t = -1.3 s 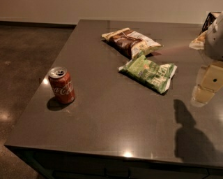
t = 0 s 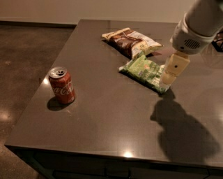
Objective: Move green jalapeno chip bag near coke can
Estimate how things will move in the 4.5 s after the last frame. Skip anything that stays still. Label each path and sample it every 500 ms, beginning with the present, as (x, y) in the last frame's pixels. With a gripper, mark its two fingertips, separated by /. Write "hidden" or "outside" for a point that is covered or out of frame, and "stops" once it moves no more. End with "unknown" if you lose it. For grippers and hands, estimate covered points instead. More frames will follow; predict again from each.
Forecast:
green jalapeno chip bag: (149, 73) (149, 73) (149, 72) (149, 72) (148, 71) (137, 76) (122, 84) (106, 94) (95, 100) (90, 102)
robot gripper: (164, 87)/(162, 81) (156, 84)/(156, 77) (153, 83)/(154, 76) (153, 83)/(154, 77) (153, 83)/(154, 78) (147, 86)/(148, 82) (136, 92)/(137, 89) (122, 101)/(123, 98) (111, 106)/(112, 103) (106, 108)/(107, 105)

